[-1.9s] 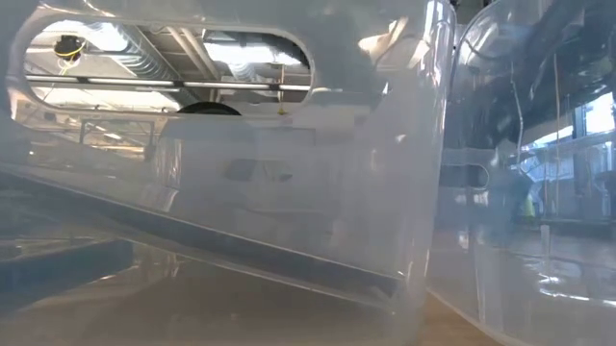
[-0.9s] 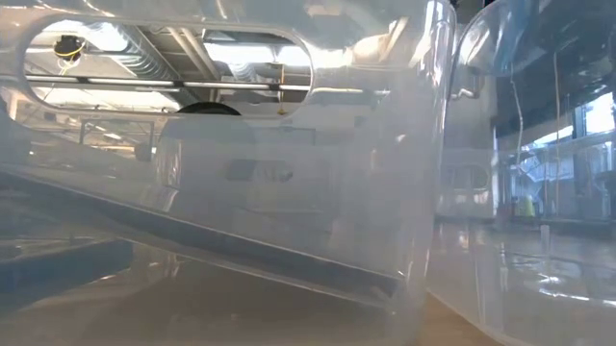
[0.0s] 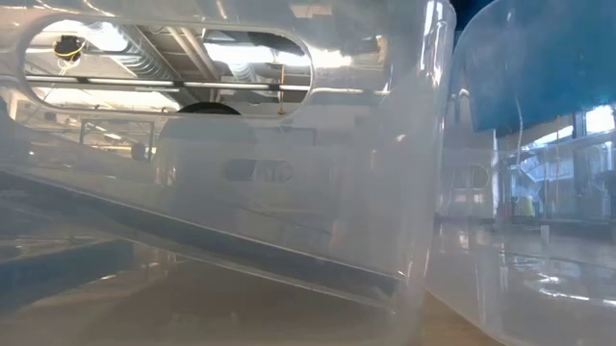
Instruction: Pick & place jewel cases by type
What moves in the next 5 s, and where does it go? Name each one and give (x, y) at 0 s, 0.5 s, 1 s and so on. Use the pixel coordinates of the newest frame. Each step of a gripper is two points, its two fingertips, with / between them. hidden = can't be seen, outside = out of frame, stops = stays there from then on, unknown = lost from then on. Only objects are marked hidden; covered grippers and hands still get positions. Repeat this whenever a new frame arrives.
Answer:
blue disc case: (544, 53) (544, 55) (537, 37) (532, 16) (530, 23) (534, 67) (537, 104) (537, 111) (541, 192) (544, 240) (544, 240)
left gripper: (351, 77)/(371, 48) (351, 77)/(371, 48) (314, 79)/(351, 50) (266, 87)/(326, 59) (259, 91)/(322, 62) (261, 90)/(322, 62) (261, 90)/(322, 62) (261, 90)/(322, 62) (259, 88)/(319, 59) (259, 83)/(298, 60) (260, 75)/(267, 57)
right gripper: (568, 29)/(587, 19) (568, 29)/(587, 19) (556, 22)/(577, 12) (538, 14)/(562, 5) (534, 17)/(558, 8) (527, 67)/(549, 53) (510, 115)/(534, 96) (508, 115)/(529, 101) (506, 127)/(550, 107) (505, 135)/(563, 112) (497, 135)/(557, 123)

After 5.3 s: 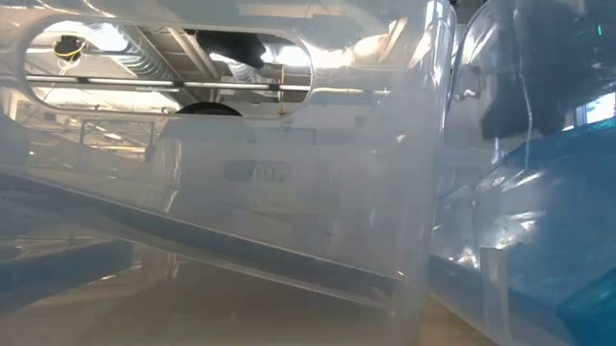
clear bin with handle slots: (207, 168) (207, 168) (207, 168) (207, 168) (207, 168) (207, 168) (207, 168) (236, 168) (308, 168) stops
black jewel case: (192, 240) (192, 240) (192, 240) (192, 240) (192, 240) (192, 240) (192, 240) (223, 241) (300, 244) stops
clear bin with curved sides: (537, 183) (537, 183) (537, 183) (537, 183) (537, 183) (537, 183) (537, 183) (540, 187) (549, 197) stops
blue disc case: (43, 267) (43, 267) (43, 267) (43, 267) (43, 267) (43, 267) (43, 267) (52, 267) (72, 265) stops
white spotlight lamp: (207, 161) (195, 162) (183, 163) (188, 163) (188, 163) (188, 163) (188, 163) (188, 163) hidden hidden hidden
left gripper: (260, 68)/(266, 50) (192, 92)/(201, 62) (123, 115)/(137, 75) (12, 101)/(29, 68) (6, 88)/(30, 61) (19, 113)/(43, 94) (47, 135)/(70, 115) (110, 153)/(124, 135) (218, 163)/(207, 149) (130, 155)/(129, 142) (42, 146)/(52, 136)
right gripper: (484, 135)/(549, 135) (466, 139)/(515, 139) (448, 144)/(481, 144) (380, 156)/(420, 161) (360, 163)/(403, 173) (354, 163)/(397, 173) (351, 163)/(395, 173) (343, 161)/(385, 169) (322, 154)/(361, 159) (239, 146)/(294, 161) (156, 139)/(227, 163)

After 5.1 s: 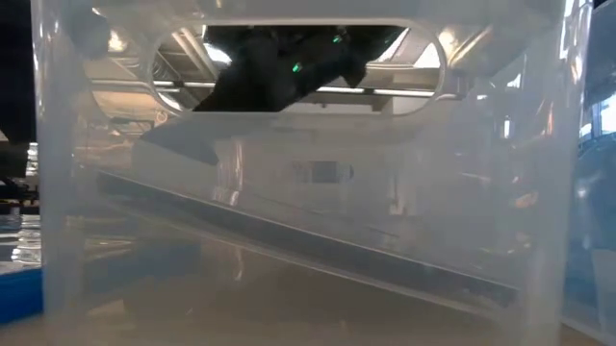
clear bin with handle slots: (308, 168) (296, 108) (287, 152) (289, 178) (299, 177) (300, 177) (304, 178) (319, 179) (340, 179) (345, 179) (350, 180)
black jewel case: (300, 244) (302, 133) (290, 194) (289, 231) (298, 233) (299, 233) (303, 233) (317, 234) (336, 234) (341, 234) (346, 235)
clear bin with curved sides: (549, 197) (549, 197) (549, 197) (549, 197) (549, 197) (549, 197) (550, 197) (555, 195) (563, 192) stops
blue disc case: (553, 235) (553, 235) (553, 235) (553, 235) (553, 235) (554, 235) (555, 235) (560, 235) (568, 235) stops
left gripper: (24, 144)/(37, 135) (29, 54)/(46, 43) outside outside outside outside outside outside (0, 197)/(5, 187) outside outside
right gripper: (140, 137)/(214, 163) (144, 144)/(197, 163) (147, 150)/(197, 175) (153, 158)/(205, 185) (163, 154)/(217, 170) (159, 160)/(207, 161) (135, 212)/(183, 204) (122, 233)/(173, 223) (115, 233)/(173, 226) (122, 233)/(177, 224) (128, 234)/(181, 223)

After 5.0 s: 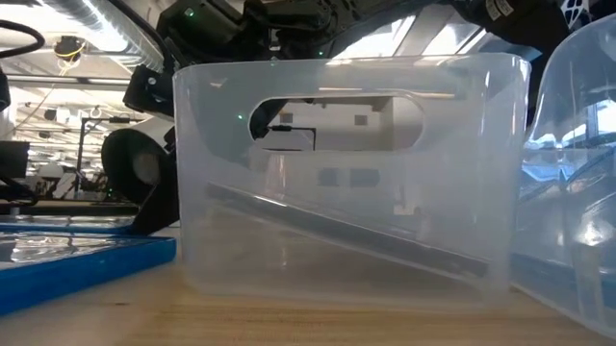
blue disc case: (48, 225) (50, 214) (52, 171) (56, 166) (61, 167) (77, 141) (127, 89) (177, 36) (244, 7) (323, 12) (334, 15)
left gripper: outside (0, 207)/(10, 187) (38, 141)/(60, 132) (34, 139)/(55, 132) (15, 153)/(33, 144) (8, 140)/(25, 128) (47, 96)/(66, 81) (87, 52)/(106, 33) (148, 33)/(167, 8) (228, 52)/(249, 13) (237, 58)/(265, 10)
right gripper: (128, 234)/(181, 223) (135, 234)/(184, 223) (116, 234)/(176, 220) (111, 234)/(173, 219) (115, 226)/(174, 216) (130, 195)/(178, 204) outside outside outside (406, 11)/(435, 28) (407, 12)/(440, 39)

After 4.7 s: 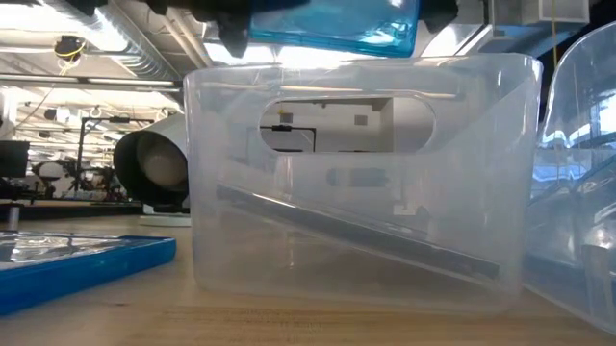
clear bin with curved sides: (572, 192) (572, 192) (572, 192) (572, 192) (572, 192) (572, 192) (572, 192) (580, 213) stops
blue disc case: (334, 14) (334, 15) (336, 15) (338, 14) (395, 17) (493, 25) (582, 67) (582, 91) (580, 207) stops
left gripper: (237, 58)/(265, 10) (237, 58)/(265, 10) (236, 54)/(262, 11) (234, 47)/(259, 14) (242, 41)/(262, 19) (248, 40)/(266, 25) (250, 41)/(266, 27) (248, 44)/(265, 31) (248, 44)/(265, 31) (212, 50)/(263, 33) (187, 80)/(242, 65)
right gripper: (409, 14)/(435, 34) (406, 11)/(443, 42) (406, 11)/(449, 46) (409, 14)/(453, 48) (451, 21)/(482, 38) (529, 21)/(553, 31) outside outside outside (496, 67)/(529, 67) (440, 94)/(476, 86)

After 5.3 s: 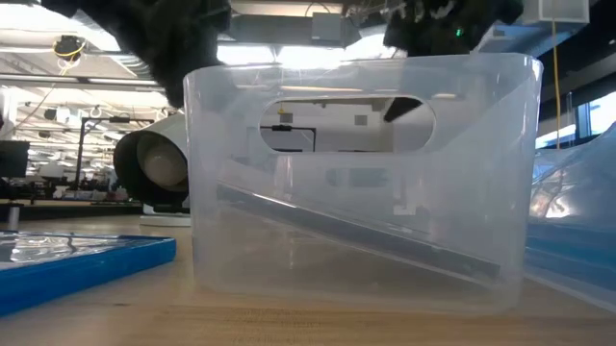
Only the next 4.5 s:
left gripper: (177, 108)/(221, 96) (178, 125)/(221, 112) (180, 148)/(227, 135) (192, 190)/(255, 175) (203, 214)/(268, 196) (207, 220)/(269, 205) (207, 221)/(269, 207) (209, 221)/(269, 207) stops
right gripper: (385, 121)/(423, 106) (374, 132)/(415, 119) (368, 149)/(408, 141) (363, 187)/(399, 187) (351, 210)/(397, 210) (351, 218)/(399, 218) (351, 219)/(399, 219) (351, 220)/(399, 220) (351, 221)/(399, 221) (346, 221)/(395, 221)

